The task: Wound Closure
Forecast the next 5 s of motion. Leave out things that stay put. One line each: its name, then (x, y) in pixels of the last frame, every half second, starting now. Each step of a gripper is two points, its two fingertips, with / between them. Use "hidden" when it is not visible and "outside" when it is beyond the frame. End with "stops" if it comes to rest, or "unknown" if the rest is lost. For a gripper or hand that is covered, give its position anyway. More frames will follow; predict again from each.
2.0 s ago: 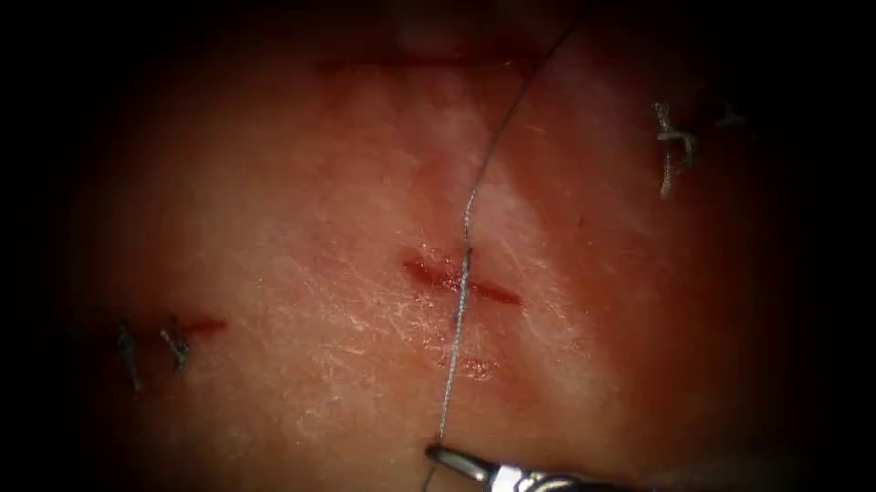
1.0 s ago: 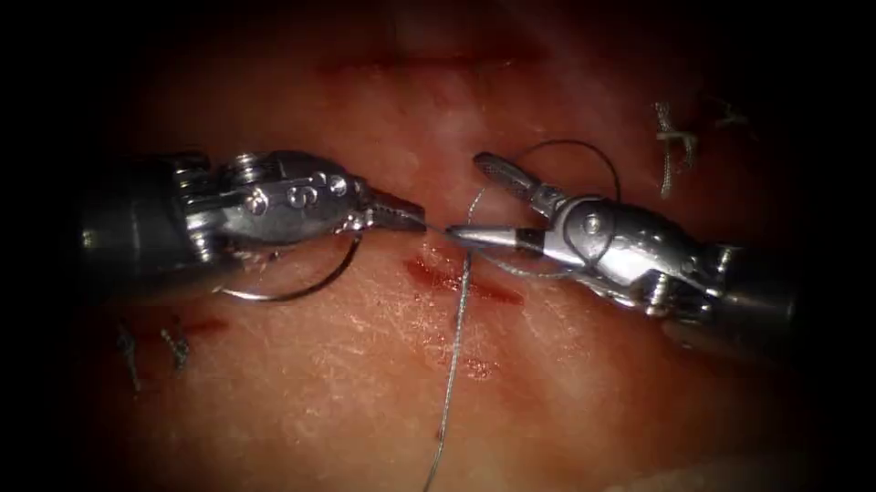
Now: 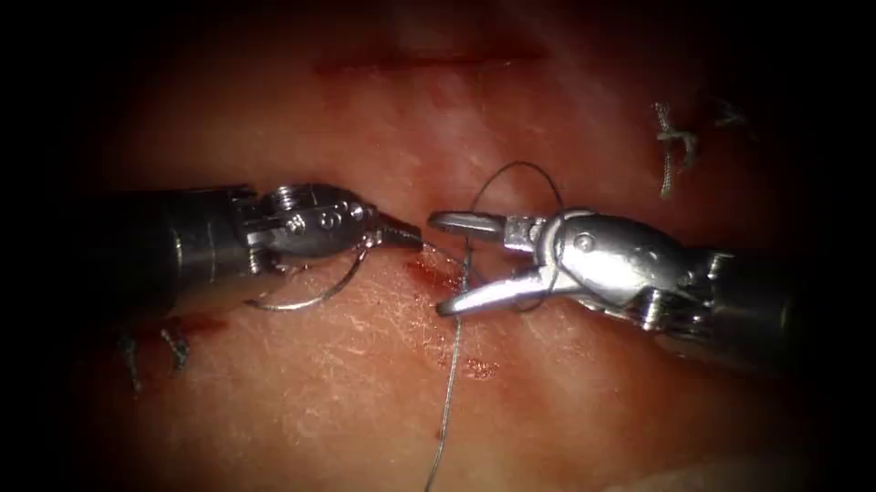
curved suture needle: (315, 291) (320, 297) (323, 302) (313, 310) (306, 313) (292, 335) (205, 313) (186, 379) hidden hidden hidden
grey suture thread: (483, 290) (481, 304) (474, 314) (463, 331) (459, 331) (459, 319) (462, 311) (463, 326) (458, 321) (453, 310) (450, 303)
left gripper: (422, 234)/(420, 247) (423, 242)/(423, 256) (424, 249)/(424, 262) (419, 250)/(419, 264) (413, 251)/(412, 266) (394, 281)/(393, 297) (360, 359)/(359, 374) (358, 467)/(358, 472) outside outside outside
right gripper: (430, 220)/(438, 310) (400, 359)/(443, 426) (407, 407)/(456, 459) (409, 443)/(428, 461) (415, 442)/(425, 452) (437, 402)/(447, 413) (476, 337)/(485, 349) (486, 265)/(494, 278) (484, 220)/(492, 234) (482, 183)/(489, 197) (478, 168)/(485, 182)

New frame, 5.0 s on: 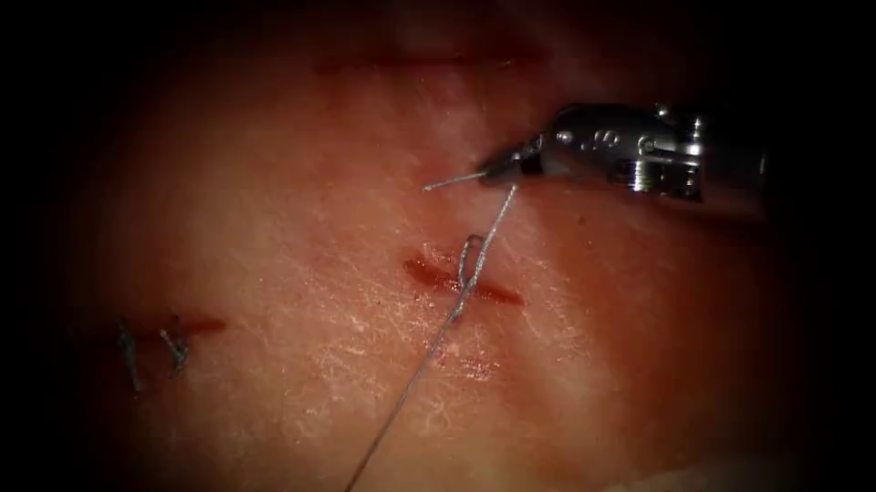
curved suture needle: hidden hidden hidden hidden hidden hidden hidden hidden (224, 253) (297, 244) (349, 258)
grey suture thread: (450, 303) (446, 301) (442, 298) (445, 295) (461, 302) (430, 310) (402, 302) (426, 259) (479, 233) (499, 256) (501, 262)
left gripper: outside outside outside outside outside outside (138, 400)/(145, 421) (215, 286)/(221, 308) (344, 188)/(346, 208) (406, 196)/(406, 213) (450, 223)/(450, 238)
right gripper: (478, 168)/(485, 182) (478, 159)/(484, 172) (478, 149)/(483, 163) (485, 144)/(489, 157) (548, 110)/(545, 167) (532, 149)/(525, 222) (467, 183)/(458, 260) (391, 194)/(382, 271) (391, 218)/(384, 297) (434, 215)/(423, 297) (475, 191)/(457, 276)

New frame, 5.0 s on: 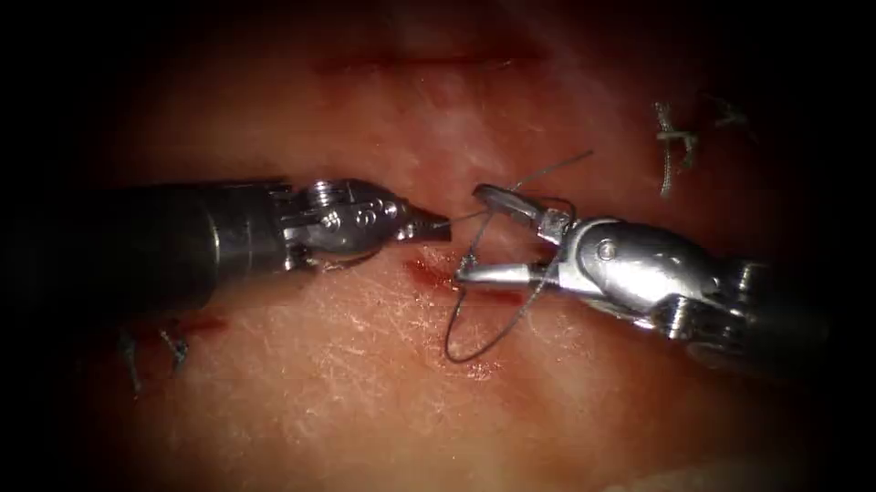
curved suture needle: (349, 258) hidden hidden hidden hidden (207, 291) (262, 261) (339, 154) (392, 39) hidden hidden
grey suture thread: (501, 262) (506, 262) (506, 253) (505, 243) (497, 245) (485, 246) (477, 241) (464, 238) (458, 238) (489, 231) (472, 243)
left gripper: (450, 223)/(450, 238) (464, 271)/(464, 286) (454, 273)/(454, 288) (443, 276)/(443, 291) (430, 286)/(430, 301) (416, 311)/(416, 326) (405, 246)/(404, 261) (435, 118)/(432, 132) (478, 16)/(474, 29) outside outside
right gripper: (475, 191)/(457, 276) (523, 152)/(476, 197) (511, 174)/(485, 200) (500, 195)/(494, 202) (485, 185)/(480, 192) (455, 180)/(451, 187) (446, 213)/(442, 222) (428, 277)/(423, 288) (413, 338)/(407, 350) (424, 357)/(418, 368) (396, 385)/(392, 398)

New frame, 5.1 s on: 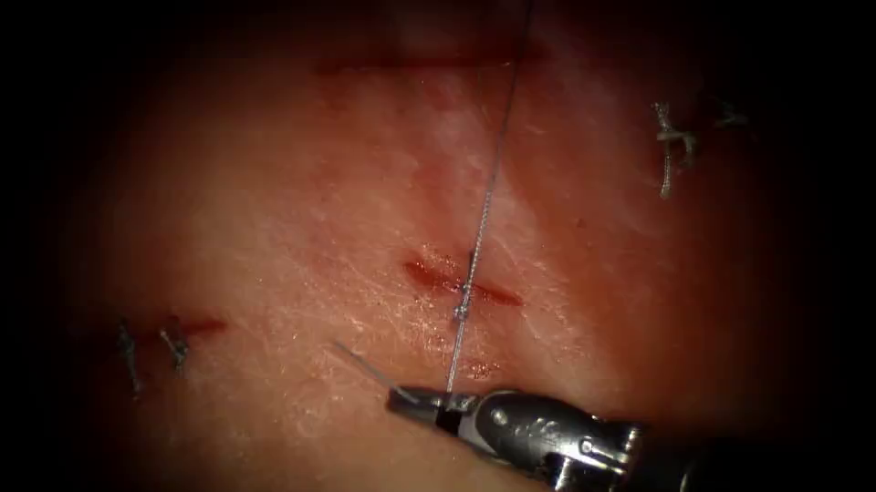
grey suture thread: (468, 246) (468, 243) (462, 253) (460, 262) (447, 280) (438, 291) (435, 290) (433, 288) (430, 283) stops
right gripper: (390, 391)/(386, 405) (387, 384)/(383, 396) (367, 402)/(363, 414) (360, 422)/(355, 435) (374, 455)/(364, 470) (441, 437)/(423, 481) (530, 320)/(500, 394) (500, 203)/(463, 263) (443, 164)/(402, 223) (428, 160)/(386, 219) (422, 172)/(387, 223)

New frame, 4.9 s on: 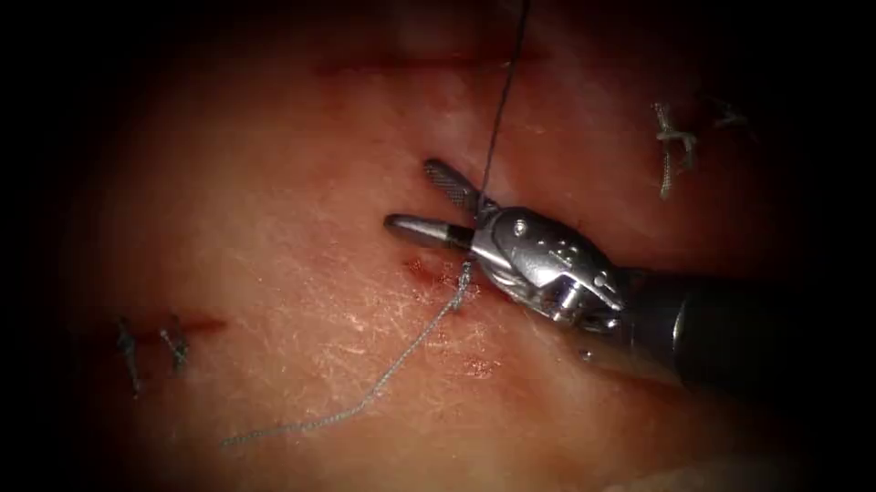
curved suture needle: hidden hidden hidden hidden hidden hidden hidden hidden (366, 48) (482, 154) (505, 175)
grey suture thread: (426, 282) (426, 282) (422, 277) (418, 273) (414, 271) (408, 273) (411, 294) (394, 337) (375, 355) stops
left gripper: outside outside outside outside outside outside outside outside outside (589, 37)/(610, 127) (483, 134)/(494, 255)
right gripper: (427, 163)/(385, 221) (404, 212)/(397, 228) (406, 211)/(401, 226) (409, 211)/(404, 224) (404, 212)/(399, 227) (387, 216)/(379, 239) (410, 227)/(405, 242) (464, 245)/(450, 282) (554, 280)/(529, 355) (585, 328)/(562, 407) (587, 336)/(564, 415)

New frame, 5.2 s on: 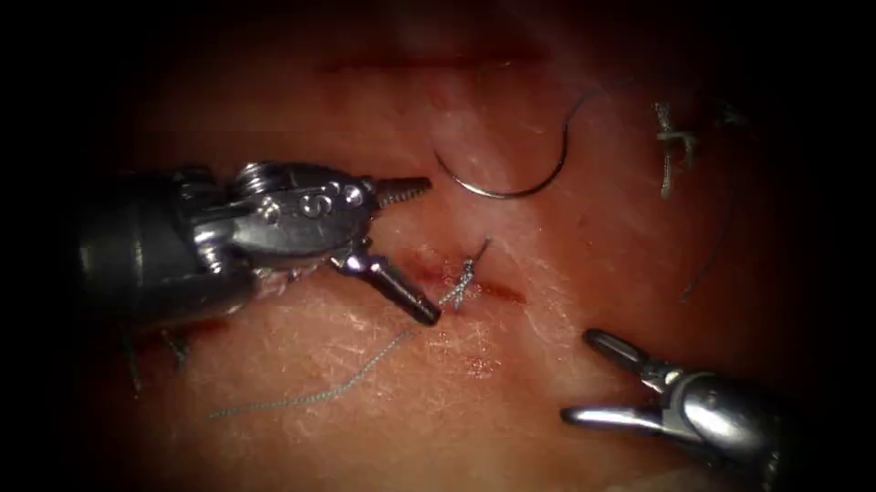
grey suture thread: (372, 353) (375, 349) (378, 345) (382, 331) (389, 301) stops
left gripper: (430, 183)/(435, 318) (375, 266)/(377, 355) (320, 348)/(319, 391) (296, 373)/(294, 389) (317, 313)/(316, 330) (326, 310)/(325, 327) (329, 315)/(328, 333) (322, 304)/(321, 323) (333, 318)/(333, 336) (333, 325)/(331, 344) (328, 314)/(328, 336)
right gripper: (584, 335)/(563, 414) (576, 336)/(554, 417) (568, 337)/(545, 419) (535, 322)/(512, 403) (466, 283)/(442, 359) (417, 253)/(394, 326) (380, 233)/(358, 304) (368, 244)/(348, 310) (348, 251)/(337, 287) (356, 276)/(353, 291) (364, 265)/(360, 280)

